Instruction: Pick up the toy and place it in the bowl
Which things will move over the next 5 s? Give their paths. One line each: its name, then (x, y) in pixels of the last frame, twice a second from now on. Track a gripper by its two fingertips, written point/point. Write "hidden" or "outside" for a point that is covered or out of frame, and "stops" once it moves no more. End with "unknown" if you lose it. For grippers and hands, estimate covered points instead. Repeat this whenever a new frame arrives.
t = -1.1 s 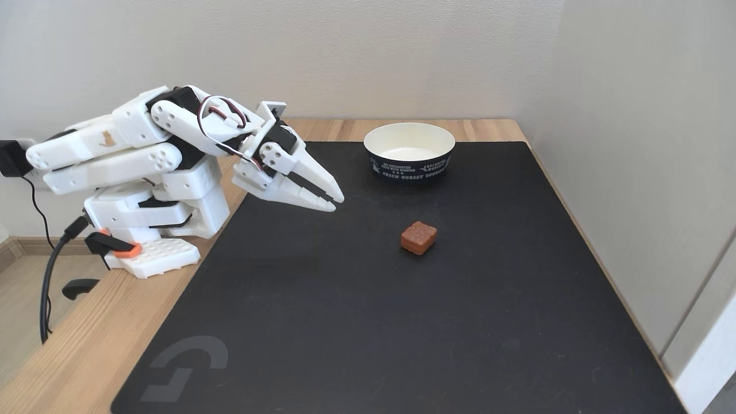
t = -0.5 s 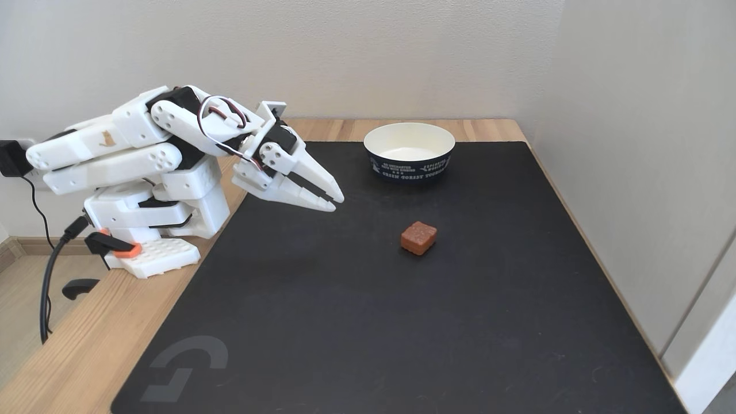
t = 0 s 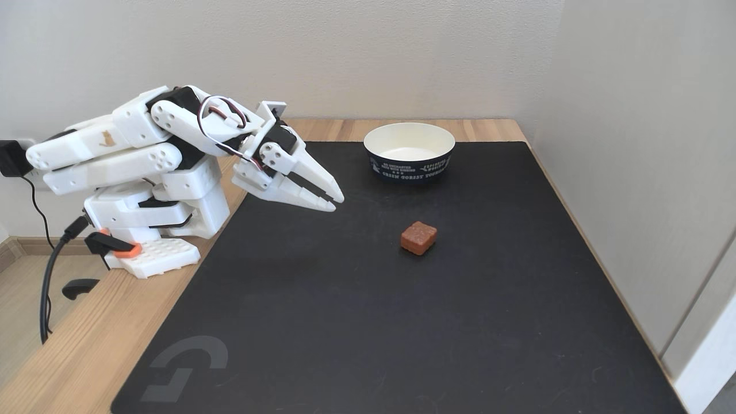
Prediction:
small brown toy block: (419, 238) (419, 238) (419, 238) (419, 238) (419, 238) (419, 238) (419, 238) (418, 239) (439, 205) (451, 145) (408, 133)
gripper: (340, 198)/(340, 199) (340, 198)/(340, 199) (341, 199)/(340, 201) (341, 199)/(327, 233) (330, 182)/(306, 221) (374, 191)/(338, 218) (401, 229)/(366, 253) (403, 247)/(380, 263) (423, 246)/(420, 248) (457, 76)/(457, 79) (401, 131)/(400, 134)

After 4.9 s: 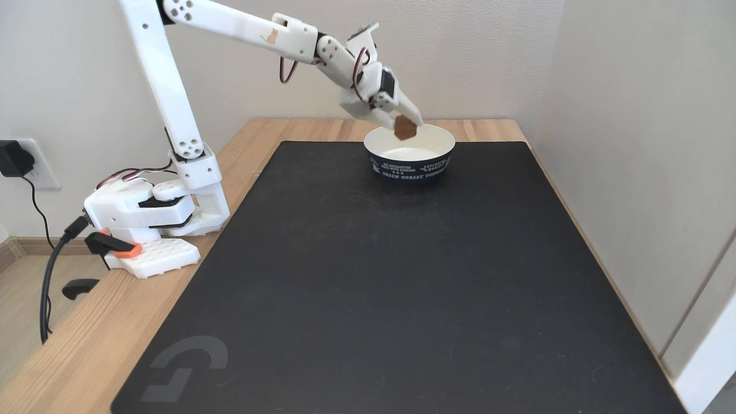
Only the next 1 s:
small brown toy block: (405, 127) (420, 159) (425, 160)
gripper: (404, 126)/(404, 130) (410, 120)/(407, 131) (380, 151)/(380, 152)

